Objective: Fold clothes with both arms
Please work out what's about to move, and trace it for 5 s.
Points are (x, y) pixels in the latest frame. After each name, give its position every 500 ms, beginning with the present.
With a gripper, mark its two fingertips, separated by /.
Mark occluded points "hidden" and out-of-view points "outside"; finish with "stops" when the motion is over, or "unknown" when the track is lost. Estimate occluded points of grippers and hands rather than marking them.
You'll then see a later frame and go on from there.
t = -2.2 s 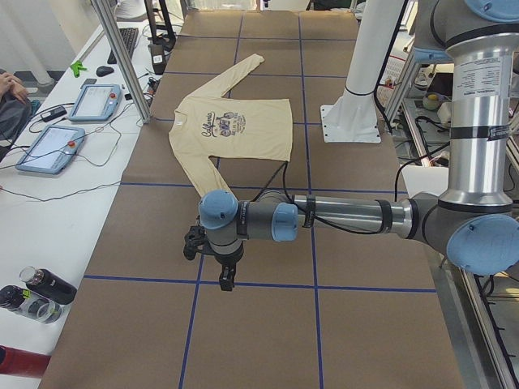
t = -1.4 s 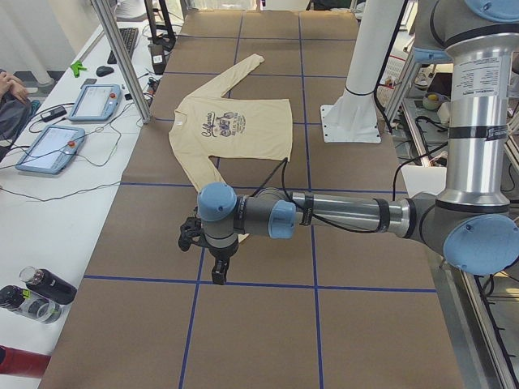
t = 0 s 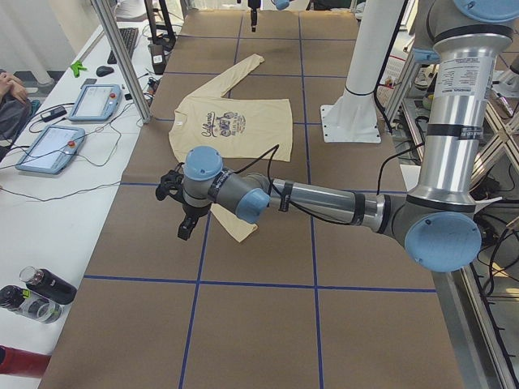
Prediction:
robot's right gripper: (254, 31)/(253, 26) (257, 45)/(257, 39) (259, 55)/(259, 48) (257, 59)/(257, 52) (258, 60)/(258, 53) (259, 61)/(259, 54) (261, 62)/(261, 55) (260, 62)/(260, 58) (258, 57)/(258, 57) (249, 55)/(249, 55) (226, 62)/(226, 62)

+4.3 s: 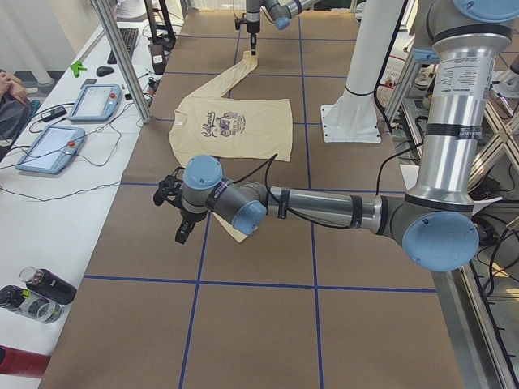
robot's left gripper: (183, 238)/(197, 215) (183, 239)/(196, 215) (183, 242)/(196, 218) (180, 247)/(193, 223) (180, 253)/(192, 229) (180, 258)/(192, 233) (178, 260)/(190, 235) (176, 255)/(187, 230) (175, 238)/(183, 213) (206, 216)/(209, 193) (231, 217)/(229, 197)
robot's right gripper: (255, 55)/(255, 55) (236, 57)/(236, 57) (215, 69)/(215, 69) (200, 73)/(200, 73) (196, 93)/(196, 93) (203, 108)/(203, 108) (203, 113)/(203, 112) (203, 117)/(205, 112) (201, 110)/(204, 104) (211, 96)/(215, 88) (228, 73)/(229, 64)

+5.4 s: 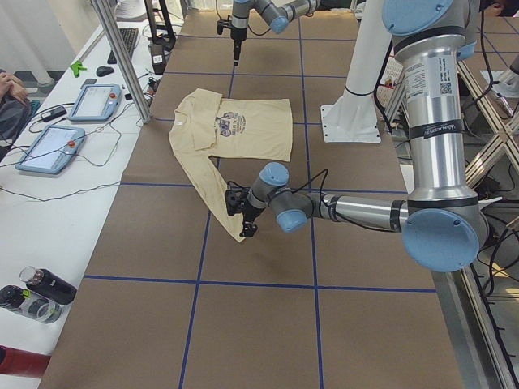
cream long-sleeved printed shirt: (225, 138) (225, 138) (225, 138) (225, 138) (225, 138) (225, 137) (225, 137) (225, 135) (225, 133) (225, 130) (226, 127)
robot's left gripper: (241, 235)/(237, 214) (244, 240)/(240, 219) (247, 240)/(243, 221) (247, 239)/(245, 223) (246, 237)/(245, 225) (245, 232)/(244, 228) (246, 220)/(246, 220) (231, 197)/(231, 196) (195, 156)/(195, 155) (187, 111)/(187, 110) (212, 76)/(212, 76)
robot's right gripper: (236, 65)/(237, 56) (236, 60)/(237, 51) (235, 58)/(237, 50) (235, 58)/(236, 49) (235, 58)/(236, 49) (235, 57)/(236, 49) (234, 56)/(235, 47) (237, 50)/(239, 40) (243, 43)/(243, 32) stops

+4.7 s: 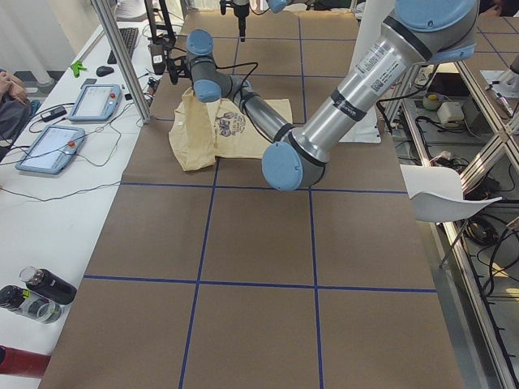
robot's left gripper: (194, 91)/(194, 91) (219, 75)/(219, 74) (216, 69)/(216, 69) (219, 74)/(219, 73) (227, 85)/(227, 85) (233, 95)/(233, 93) (232, 103)/(228, 87) (231, 115)/(227, 97) (243, 121)/(241, 101) (250, 118)/(249, 97) (250, 116)/(249, 95)
robot's right gripper: (243, 41)/(243, 31) (243, 41)/(243, 30) (243, 41)/(243, 30) (243, 41)/(243, 30) (243, 42)/(242, 31) (242, 43)/(242, 32) (243, 45)/(242, 35) (245, 58)/(246, 48) (260, 75)/(261, 67) (278, 91)/(278, 84) (282, 101)/(282, 94)

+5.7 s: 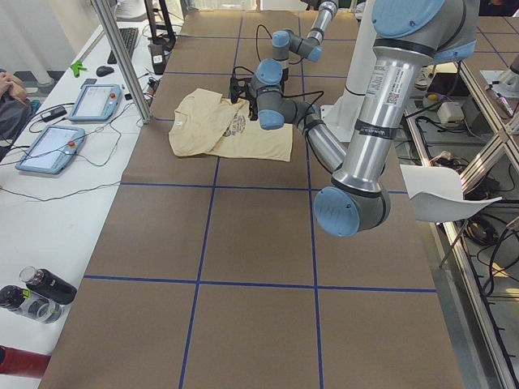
robot's left gripper: (250, 116)/(249, 95) (250, 117)/(249, 95) (251, 120)/(250, 99) (264, 140)/(261, 120) (282, 155)/(278, 137) (284, 163)/(280, 146) (287, 162)/(283, 147) (288, 162)/(284, 148) (287, 162)/(284, 149) (287, 162)/(284, 149) (286, 156)/(286, 155)
robot's right gripper: (281, 104)/(282, 98) (282, 104)/(282, 100) (284, 100)/(284, 100) (285, 96)/(285, 96) (283, 94)/(284, 94) stops

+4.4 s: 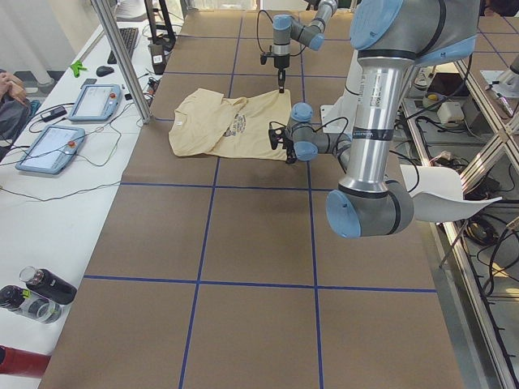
cream long-sleeved printed shirt: (230, 126) (230, 126) (231, 124) (234, 122) (240, 120) (246, 118) (242, 118) (235, 118) (228, 118) stops
robot's left gripper: (287, 162)/(284, 149) (286, 157)/(286, 154) (286, 151)/(286, 151) (291, 142)/(291, 141) (302, 140)/(302, 139) (309, 132)/(309, 131) (279, 114)/(279, 113) (236, 106)/(236, 105) (211, 104)/(211, 104) (204, 114)/(204, 114) (200, 120)/(200, 120)
robot's right gripper: (282, 93)/(282, 93) (282, 93)/(282, 92) (283, 92)/(283, 92) (290, 88)/(290, 88) (307, 90)/(307, 89) (309, 88)/(309, 88) (287, 79)/(287, 79) (259, 74)/(259, 74) (239, 70)/(239, 70) (233, 75)/(234, 75) (228, 80)/(228, 80)

